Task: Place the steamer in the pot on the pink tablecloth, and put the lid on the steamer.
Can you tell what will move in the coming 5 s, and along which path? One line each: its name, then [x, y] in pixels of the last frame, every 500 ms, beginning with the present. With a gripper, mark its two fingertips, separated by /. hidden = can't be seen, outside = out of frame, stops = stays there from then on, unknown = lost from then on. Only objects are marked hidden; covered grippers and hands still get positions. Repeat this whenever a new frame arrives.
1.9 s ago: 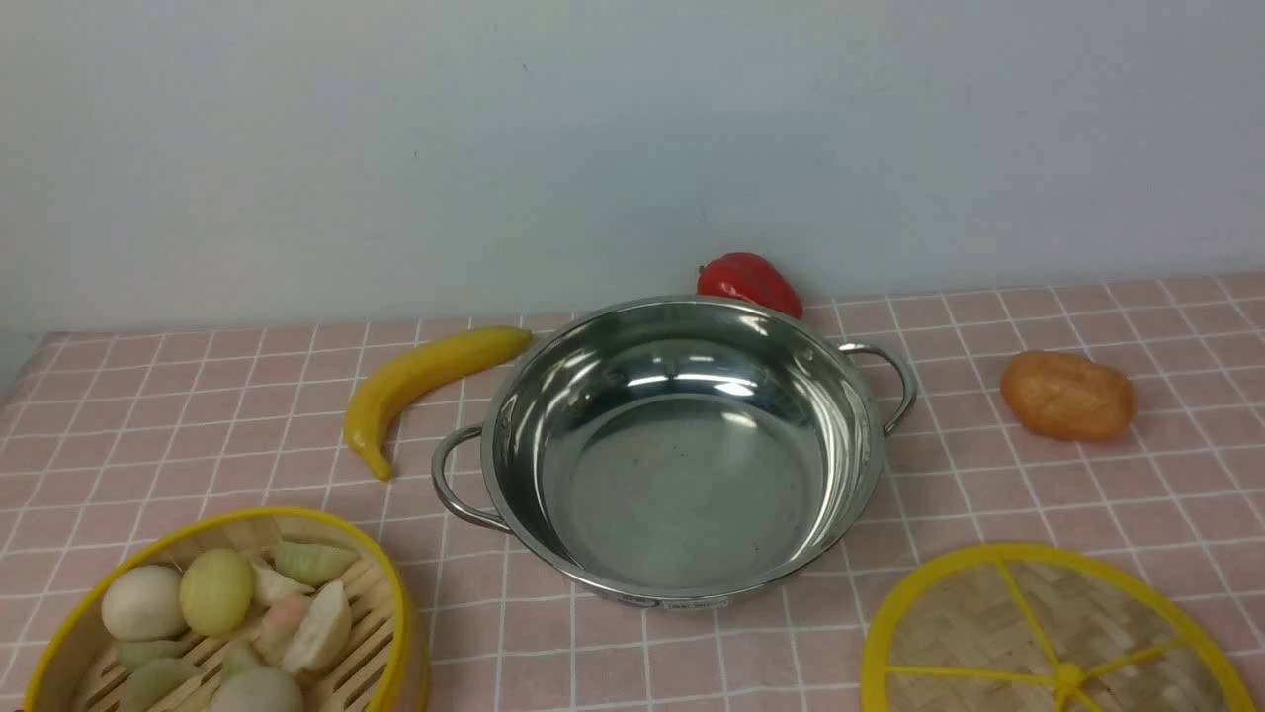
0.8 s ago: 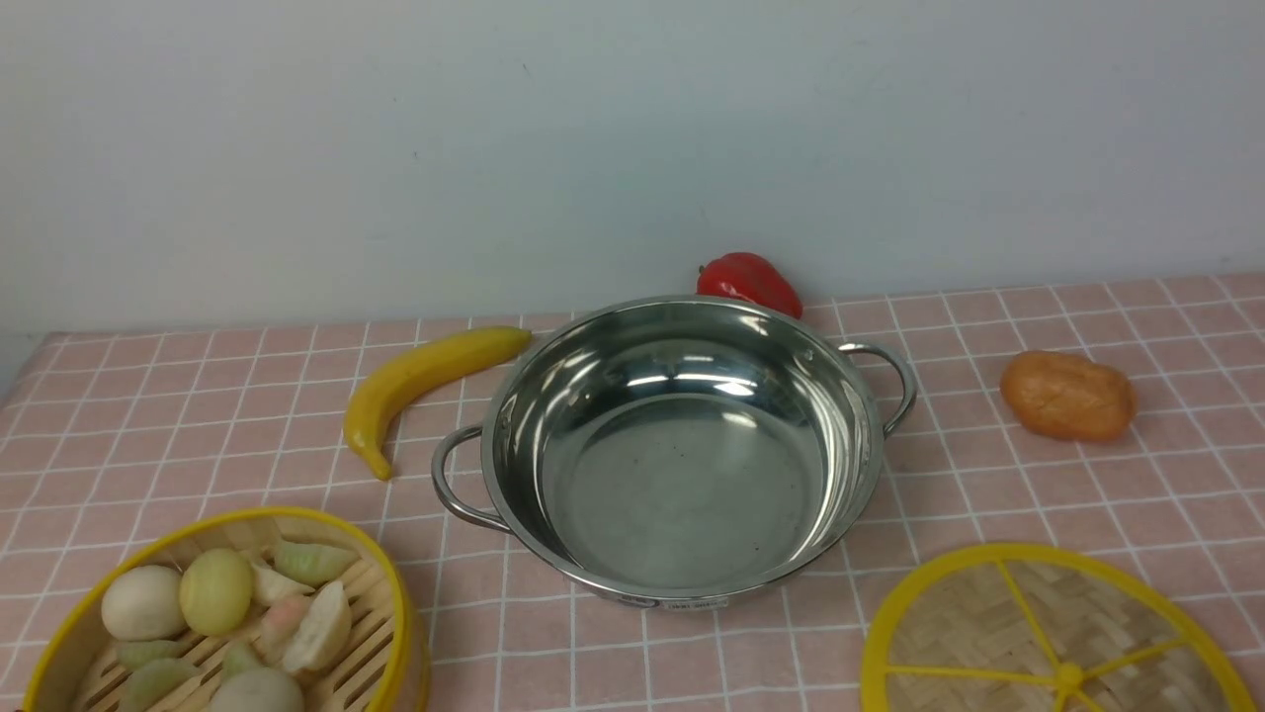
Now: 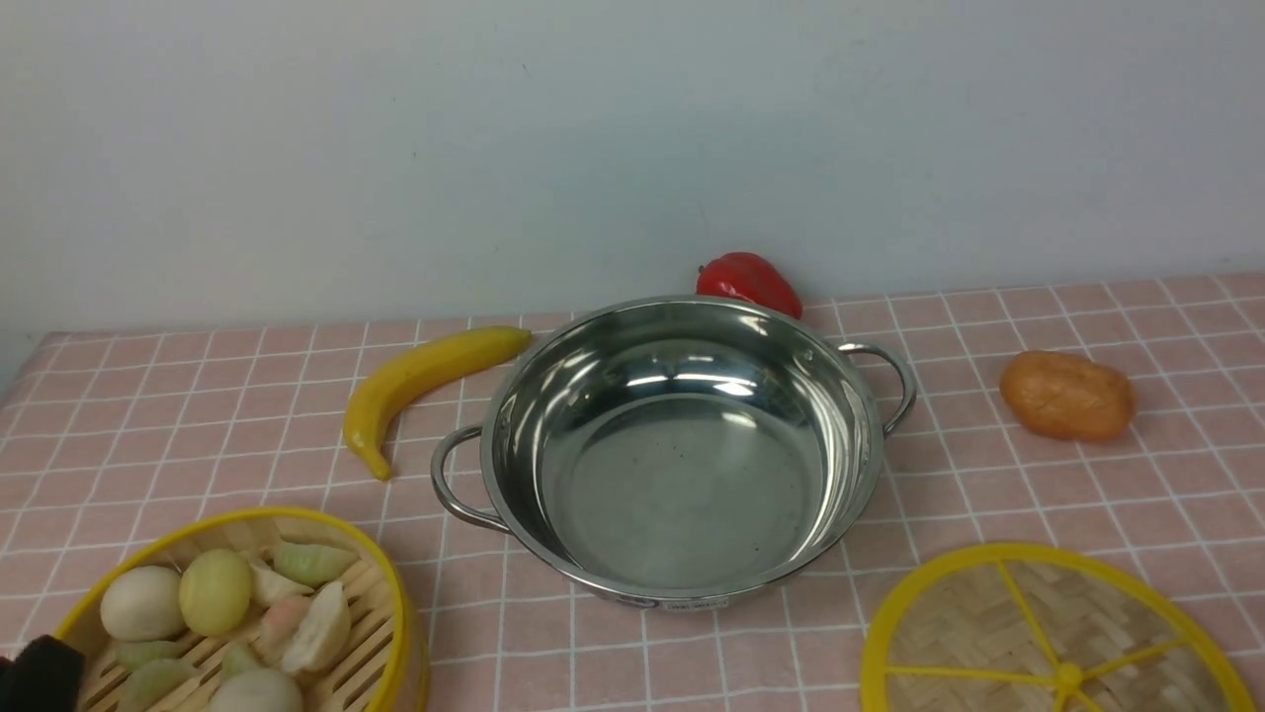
bamboo steamer basket with food: [223, 649] [223, 649] [223, 649] [223, 649] [223, 649] [185, 620] [162, 514] [563, 332] [664, 409] [678, 449] [678, 451]
robot's left gripper: [29, 667]/[71, 651] [71, 601]/[123, 600] [229, 666]/[269, 674] outside [348, 695]/outside outside [284, 603]/[291, 609] [578, 476]/[580, 485] [661, 517]/[661, 525] [679, 524]/[680, 547] [653, 366]/[672, 430]

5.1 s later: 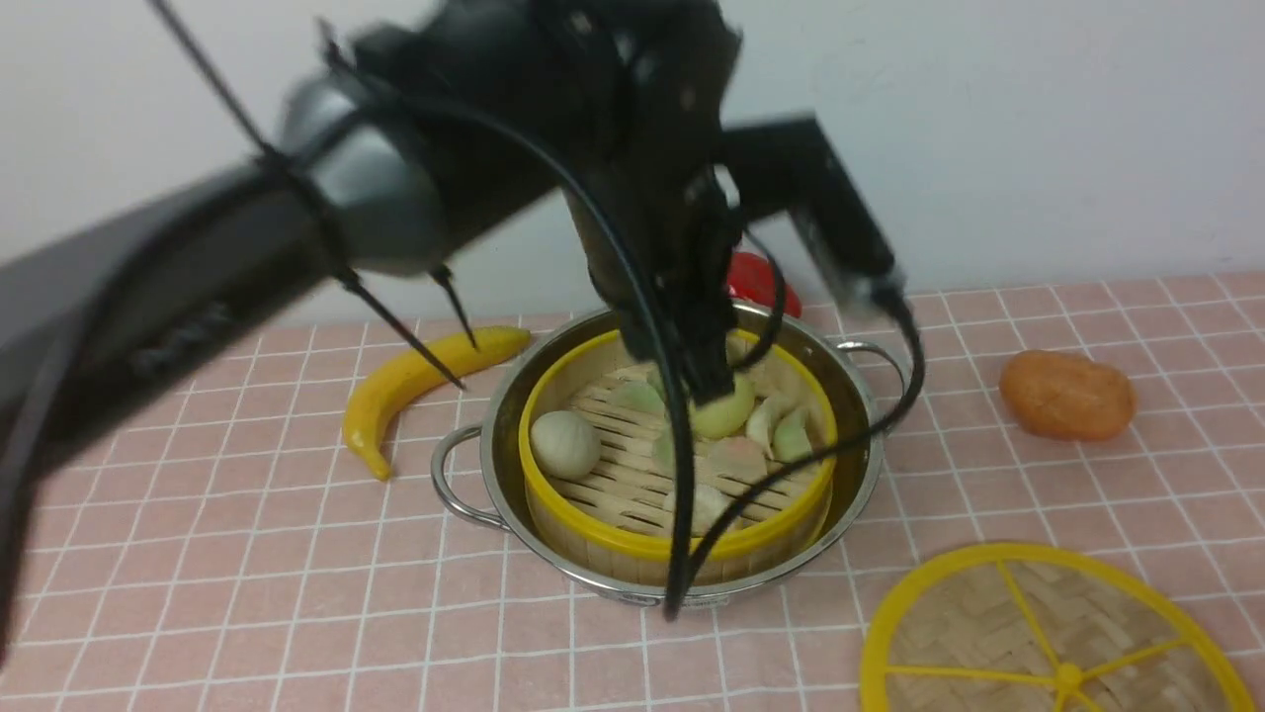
robot's left gripper: [661, 298]/[682, 346] [476, 2]/[476, 2] outside [43, 423]/[57, 425] outside outside outside outside stops
robot's right gripper: outside outside outside outside outside outside outside outside outside [1226, 701]/[1263, 676] [1054, 649]/[1098, 616]

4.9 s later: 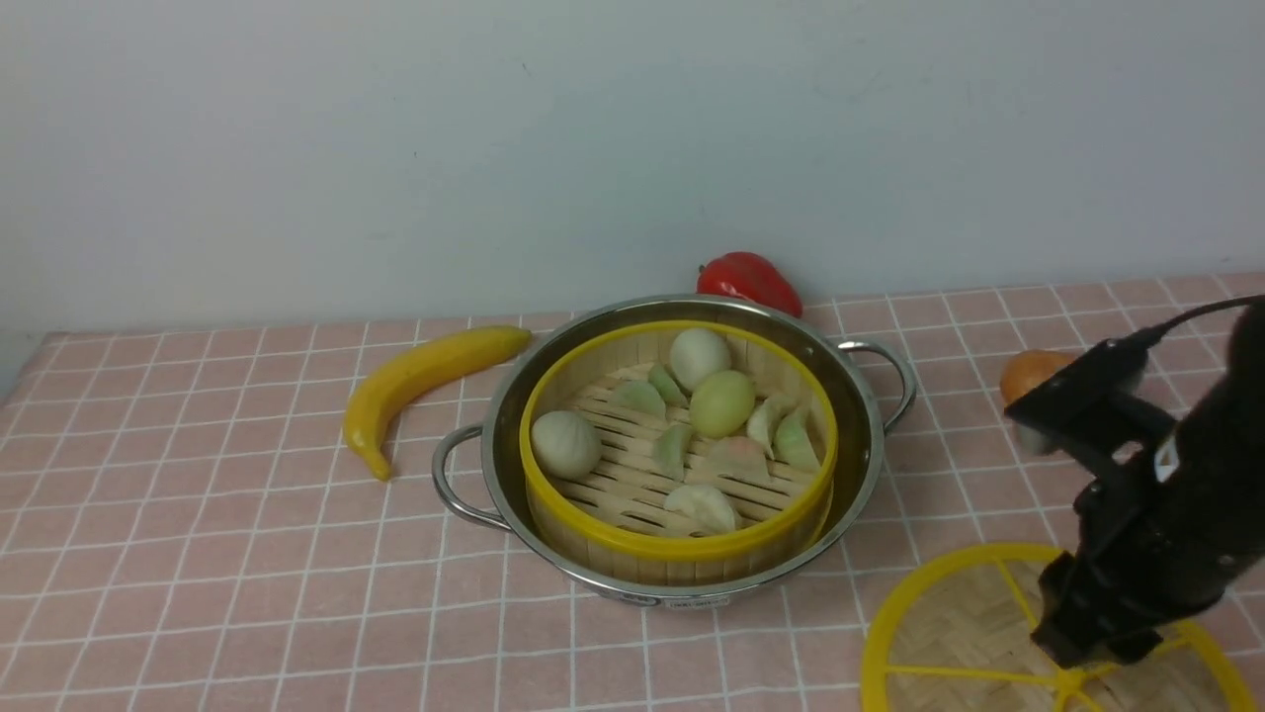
woven lid with yellow rim: [1061, 682] [1061, 682] [1083, 630] [914, 464] [733, 368] [692, 374] [695, 385] [696, 391] [686, 375] [674, 358] [685, 382]
robot's right gripper: [1063, 646]/[1108, 612] [1061, 702]/[1101, 671] [1080, 690]/[1101, 676] [1000, 419]/[1021, 404] [734, 319]/[749, 304] [707, 344]/[722, 329] [711, 363]/[725, 347] [714, 363]/[728, 345] [709, 365]/[722, 348] [693, 309]/[707, 292] [712, 366]/[727, 349]

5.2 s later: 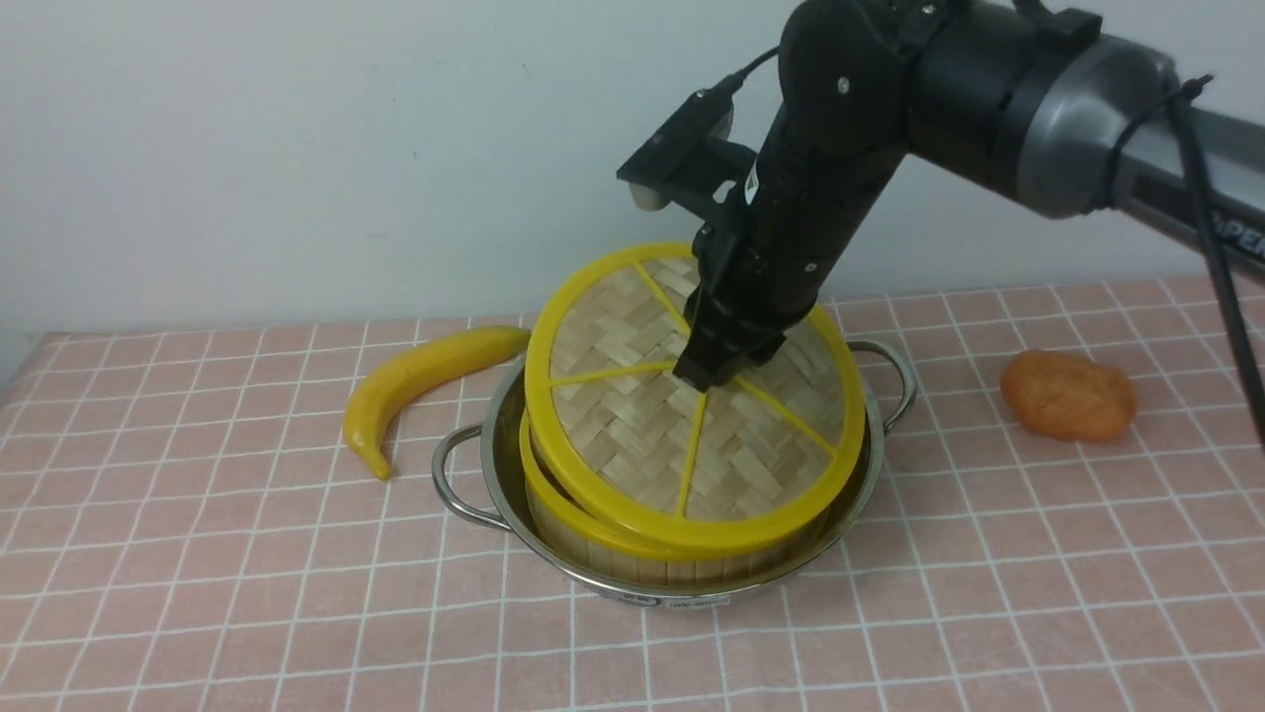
woven lid with yellow rim: [694, 400] [686, 405] [681, 405] [682, 415] [684, 428] [684, 429] [681, 426] [676, 420] [687, 412] stops
robot's right gripper: [713, 368]/[728, 351] [705, 374]/[718, 357] [691, 365]/[704, 348] [689, 363]/[703, 346] [673, 362]/[703, 323] [679, 368]/[706, 332] [660, 378]/[673, 361] [657, 358]/[673, 338] [652, 313]/[679, 283] [682, 334]/[714, 309] [681, 359]/[710, 337]

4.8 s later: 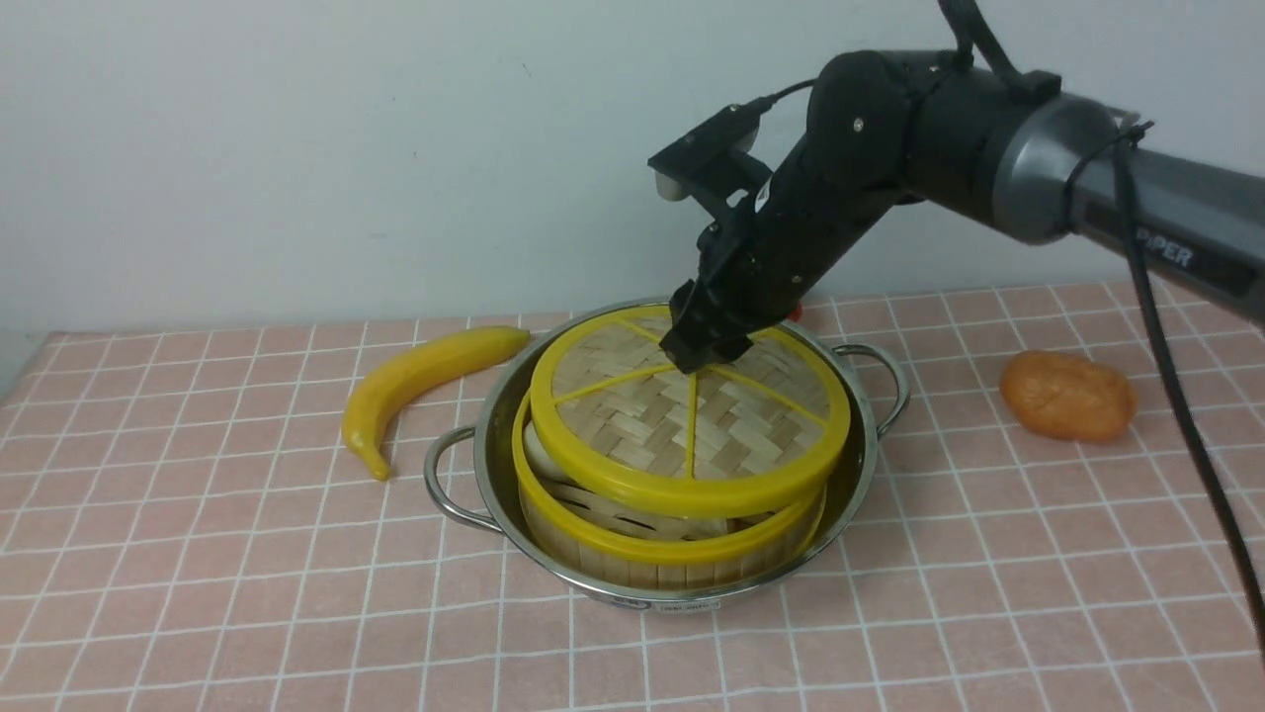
woven lid with yellow rim: [688, 411] [690, 411] [674, 417] [671, 422] [673, 423] stops
robot's right gripper: [680, 358]/[711, 334] [681, 358]/[696, 347] [666, 361]/[680, 349] [657, 368]/[671, 356] [662, 369]/[676, 356] [662, 371]/[678, 359] [666, 379]/[681, 368] [660, 393]/[686, 374] [648, 368]/[681, 344] [698, 355]/[728, 326] [683, 368]/[705, 345]

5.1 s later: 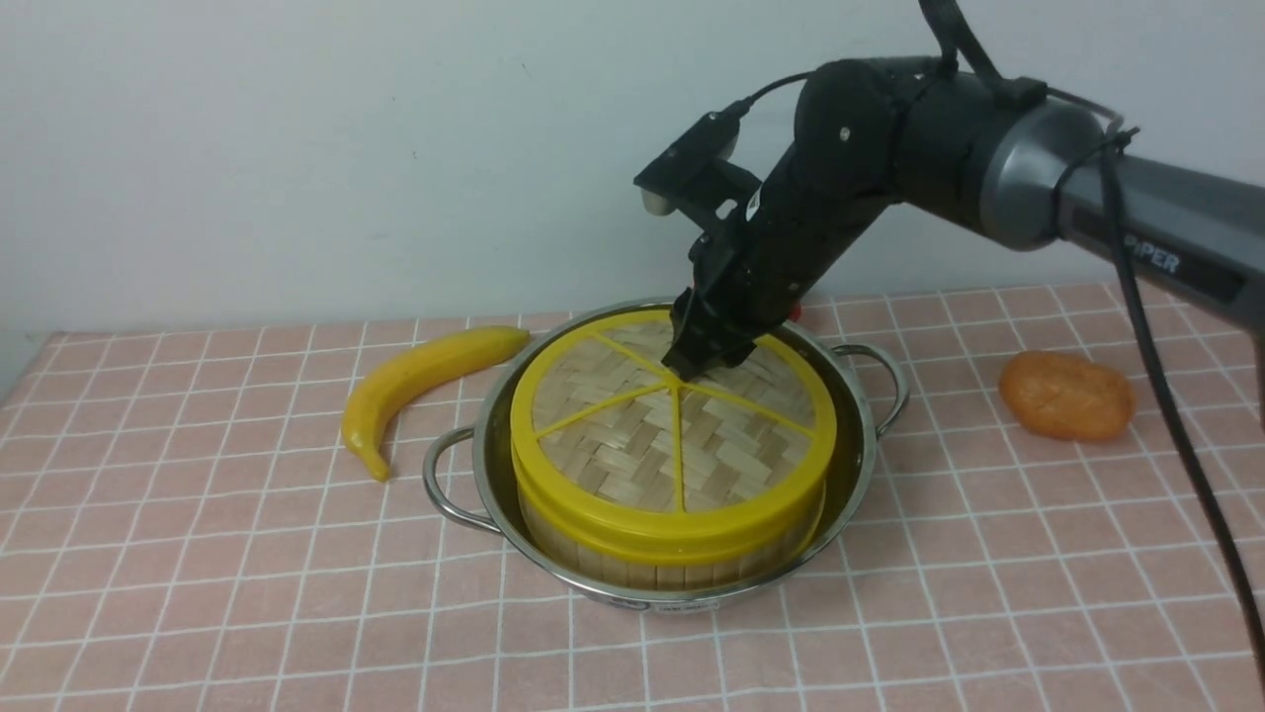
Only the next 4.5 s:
robot's right gripper: [678, 369]/[700, 347] [665, 361]/[688, 339] [662, 363]/[685, 341] [662, 391]/[685, 370] [658, 387]/[681, 365] [667, 384]/[688, 363] [685, 372]/[704, 351] [684, 304]/[717, 269] [679, 100]/[679, 100] [796, 216]/[802, 212]

